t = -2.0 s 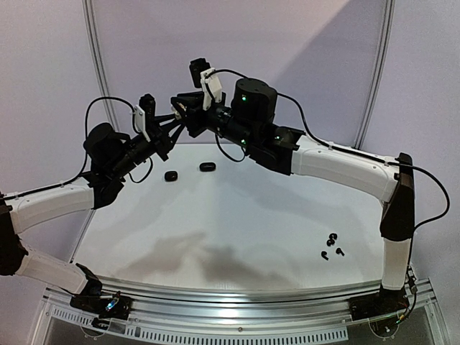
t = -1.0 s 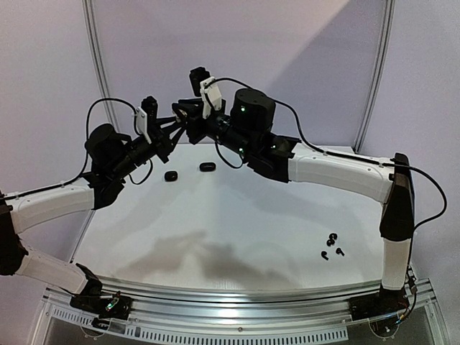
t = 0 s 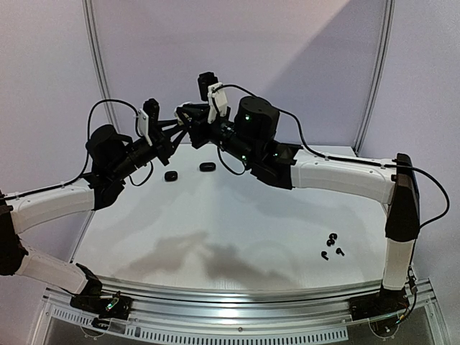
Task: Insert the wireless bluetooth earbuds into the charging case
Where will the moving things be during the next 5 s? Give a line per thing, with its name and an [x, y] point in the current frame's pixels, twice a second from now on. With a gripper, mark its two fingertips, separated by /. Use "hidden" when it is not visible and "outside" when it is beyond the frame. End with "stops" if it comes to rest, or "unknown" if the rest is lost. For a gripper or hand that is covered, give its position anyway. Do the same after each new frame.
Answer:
white charging case: [184, 115] [184, 115] [185, 115] [192, 141] [195, 160] [194, 163] [191, 161] [191, 148] [185, 142] [181, 138] [167, 158]
robot's left gripper: [183, 121]/[188, 125] [183, 120]/[187, 124] [183, 122]/[188, 126] [187, 144]/[190, 151] [188, 159]/[189, 165] [187, 159]/[187, 164] [183, 155]/[184, 161] [183, 143]/[185, 151] [182, 145]/[181, 151] [175, 140]/[175, 144] [139, 171]/[141, 167]
robot's right gripper: [179, 110]/[184, 108] [179, 111]/[185, 108] [177, 111]/[189, 105] [182, 79]/[201, 71] [187, 107]/[207, 95] [191, 146]/[208, 133] [198, 170]/[214, 158] [209, 170]/[226, 155] [204, 149]/[219, 130] [192, 147]/[206, 129] [203, 152]/[221, 134]

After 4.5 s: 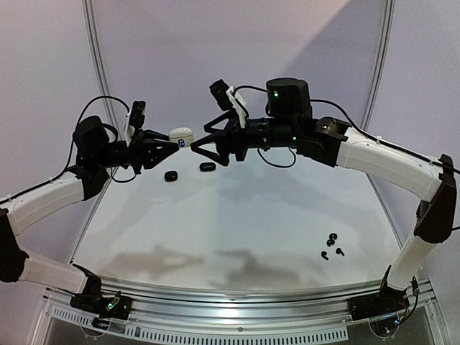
white charging case: [181, 137] [167, 158] [153, 178] [143, 192] stops
glossy black charging case: [171, 176] [171, 176] [171, 176] [171, 176] [171, 176] [171, 176] [171, 176] [171, 176] [173, 177] [179, 151] [187, 135]
robot's left gripper: [178, 141]/[177, 146] [139, 167]/[141, 164] [140, 187]/[142, 183] [136, 197]/[143, 186] [125, 179]/[139, 171] [161, 157]/[167, 170] [165, 169]/[169, 182] [168, 173]/[171, 183] [171, 175]/[173, 181] [176, 153]/[177, 162] [188, 132]/[186, 148]
robot's right gripper: [192, 148]/[205, 129] [203, 153]/[221, 134] [204, 151]/[223, 133] [204, 150]/[223, 132] [208, 147]/[229, 131] [218, 150]/[240, 137] [219, 152]/[241, 139] [220, 153]/[242, 141] [220, 150]/[242, 138] [227, 141]/[250, 133] [221, 129]/[237, 126]

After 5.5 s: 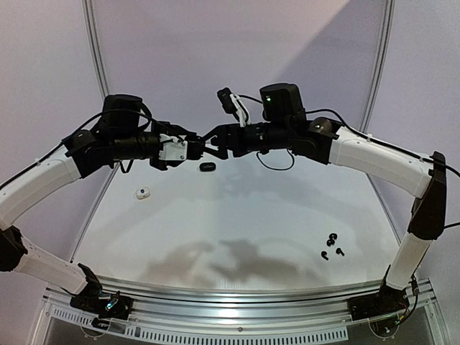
glossy black charging case: [194, 144] [195, 146] [198, 147] [198, 136] [189, 128] [187, 130] [186, 132] [189, 132] [188, 135] [186, 136] [186, 139]
robot's left gripper: [195, 136]/[194, 154] [196, 137]/[195, 156] [195, 131]/[195, 168] [179, 136]/[176, 161] [183, 137]/[177, 152] [183, 137]/[180, 143] [183, 139]/[181, 145] [184, 140]/[179, 151] [185, 141]/[180, 151] stops
robot's right gripper: [197, 146]/[211, 143] [195, 149]/[203, 147] [195, 152]/[199, 151] [210, 137]/[212, 133] [193, 134]/[195, 129] [191, 136]/[193, 131] [191, 137]/[193, 131] [196, 136]/[198, 130] [194, 140]/[195, 133] [191, 142]/[193, 135] [191, 142]/[193, 134]

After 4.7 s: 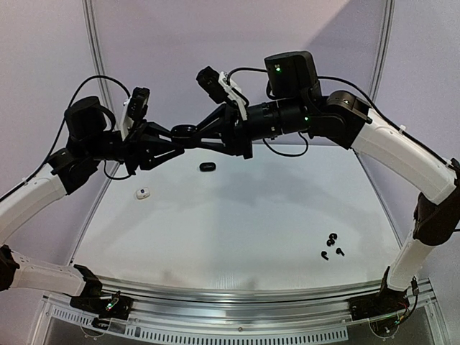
glossy black charging case: [185, 137] [187, 140] [189, 147] [190, 148] [191, 152] [192, 159] stops
robot's left gripper: [186, 143]/[183, 149] [187, 144]/[184, 151] [188, 148]/[187, 158] [188, 150]/[188, 160] [188, 157]/[187, 168] [190, 166]/[189, 175] [188, 160]/[187, 168] [188, 161]/[187, 169] [187, 166]/[187, 175] stops
robot's right gripper: [191, 142]/[192, 135] [188, 147]/[195, 128] [186, 154]/[195, 136] [187, 154]/[197, 137] [186, 145]/[196, 130] [180, 135]/[190, 120] [183, 151]/[193, 128] [188, 159]/[199, 134] [190, 151]/[203, 129] stops

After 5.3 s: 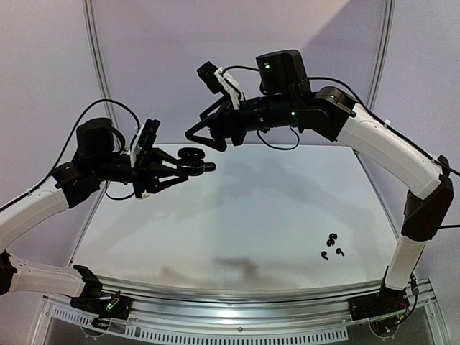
glossy black charging case: [191, 162] [187, 162] [185, 162] [185, 162] [185, 162] [185, 162] [185, 162] [185, 162] [182, 152] [178, 136] [179, 134]
black stemmed earbud: [340, 252] [340, 252] [340, 252] [340, 252] [340, 252] [339, 253] [338, 254] [338, 245] [303, 192] [214, 124] [182, 124]
robot's left gripper: [189, 169]/[187, 176] [185, 169]/[185, 176] [183, 168]/[183, 176] [181, 167]/[181, 175] [182, 169]/[182, 176] [183, 169]/[183, 176] [183, 169]/[183, 177] [183, 169]/[183, 177] [180, 159]/[181, 166] [176, 143]/[179, 150] [176, 140]/[179, 147]
robot's right gripper: [187, 136]/[201, 118] [275, 118]/[295, 120] [328, 224]/[345, 221] [334, 242]/[347, 239] [333, 249]/[344, 247] [331, 250]/[339, 248] [333, 253]/[340, 252] [336, 253]/[340, 253] [317, 193]/[321, 192] [205, 112]/[209, 108] [175, 123]/[178, 117]

